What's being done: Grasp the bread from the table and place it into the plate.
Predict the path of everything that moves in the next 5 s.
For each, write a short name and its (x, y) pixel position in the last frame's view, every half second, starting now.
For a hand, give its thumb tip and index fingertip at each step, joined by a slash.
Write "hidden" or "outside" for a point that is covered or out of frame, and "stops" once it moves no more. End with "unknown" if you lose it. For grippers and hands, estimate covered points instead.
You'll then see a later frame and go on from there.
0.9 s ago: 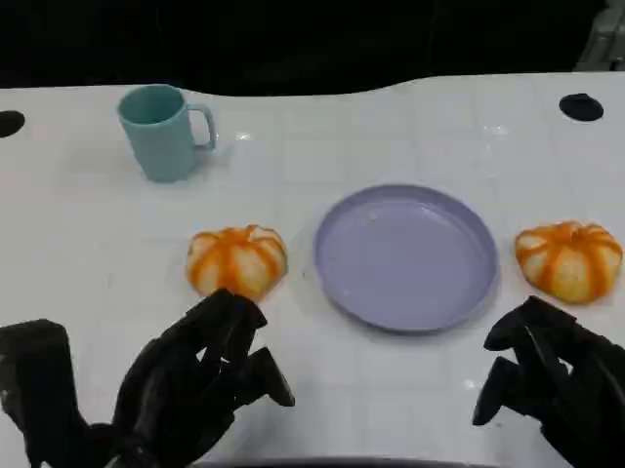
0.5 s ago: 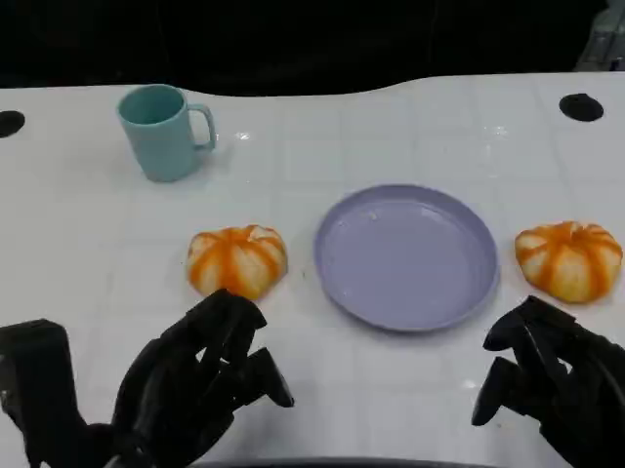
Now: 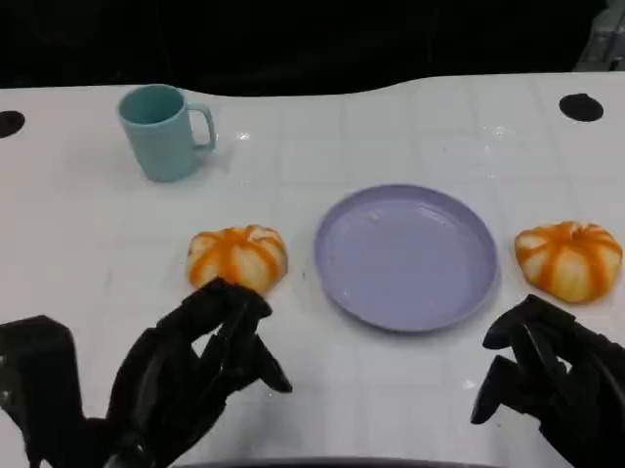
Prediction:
orange striped bread: (236, 262) (236, 262) (236, 262) (236, 262) (236, 262) (236, 262) (236, 262) (236, 261) (231, 253) (249, 208) (337, 189)
left robot hand: (288, 389)/(269, 311) (275, 373)/(279, 280) (262, 358)/(289, 248) (251, 341)/(298, 224) (250, 317)/(297, 234) (245, 300)/(287, 237) (245, 295)/(283, 232) (244, 292)/(281, 233) (247, 284)/(280, 231) (271, 245)/(296, 191) (352, 230)/(382, 177)

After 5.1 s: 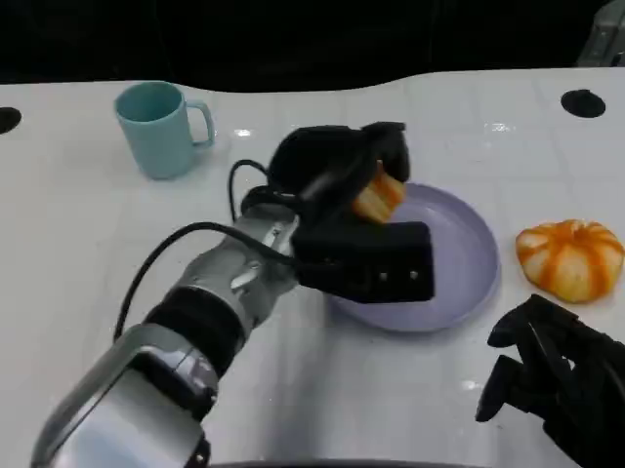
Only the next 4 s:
orange striped bread: (357, 187) (395, 212) (407, 243) (412, 282) stops
left robot hand: (371, 229)/(402, 176) (403, 251)/(444, 206) (418, 271)/(459, 224) (433, 284)/(464, 224) (445, 268)/(452, 217) (405, 231)/(419, 167) (349, 272)/(337, 202) (308, 359)/(281, 287) (299, 389)/(267, 316)

